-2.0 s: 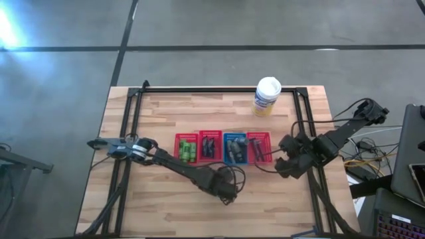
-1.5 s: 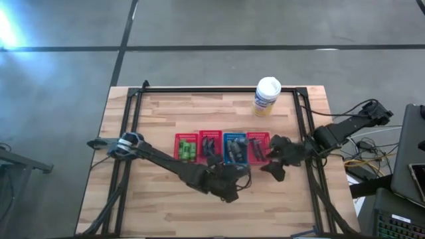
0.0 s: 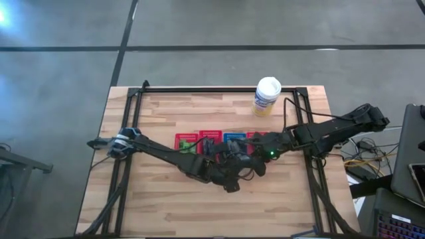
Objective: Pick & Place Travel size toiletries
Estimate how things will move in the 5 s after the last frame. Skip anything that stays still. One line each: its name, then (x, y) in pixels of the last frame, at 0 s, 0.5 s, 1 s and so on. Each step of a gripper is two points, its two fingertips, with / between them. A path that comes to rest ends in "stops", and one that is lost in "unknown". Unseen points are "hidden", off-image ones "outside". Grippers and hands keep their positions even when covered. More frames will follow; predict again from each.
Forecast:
robot's left gripper: (237, 156)/(240, 166) (218, 160)/(225, 171) (193, 154)/(202, 163) (182, 140)/(189, 150) (174, 132)/(180, 142) (175, 133)/(180, 143) (178, 137)/(183, 147) (180, 140)/(184, 150) (183, 140)/(187, 150) (187, 135)/(190, 143) (187, 134)/(190, 143)
robot's right gripper: (243, 167)/(246, 161) (245, 159)/(248, 152) (240, 150)/(246, 144) (231, 148)/(239, 144) (228, 149)/(236, 145) (227, 148)/(239, 141) (221, 152)/(232, 141) (218, 144)/(224, 137) (231, 140)/(236, 135) (234, 141)/(240, 136) (245, 136)/(253, 134)

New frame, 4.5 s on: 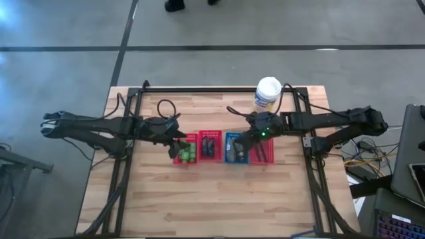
robot's left gripper: (187, 135)/(190, 143) (187, 134)/(190, 143) (187, 134)/(190, 143) (187, 134)/(190, 143) (187, 134)/(190, 143) (187, 134)/(190, 143) (188, 137)/(190, 147) (193, 133)/(192, 142) (179, 126)/(177, 134) (172, 134)/(170, 141) (172, 134)/(170, 141)
robot's right gripper: (234, 141)/(240, 136) (245, 136)/(253, 134) (242, 140)/(251, 137) (239, 137)/(243, 134) (240, 130)/(242, 129) (237, 136)/(239, 135) (236, 132)/(239, 130) (247, 131)/(250, 127) (254, 133)/(254, 128) (257, 140)/(257, 136) (260, 149)/(261, 146)

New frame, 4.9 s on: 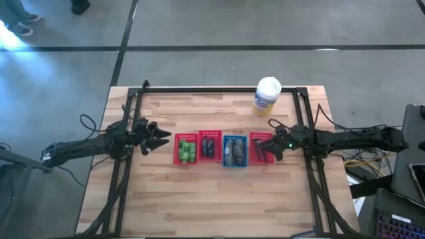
robot's left gripper: (172, 134)/(170, 141) (168, 139)/(165, 149) stops
robot's right gripper: (259, 147)/(260, 144) (262, 151)/(263, 148) (262, 150)/(263, 149) (262, 150)/(262, 149) (262, 151)/(263, 148) (261, 152)/(262, 148) (266, 144)/(264, 137) (270, 144)/(269, 135) (270, 148)/(268, 140) stops

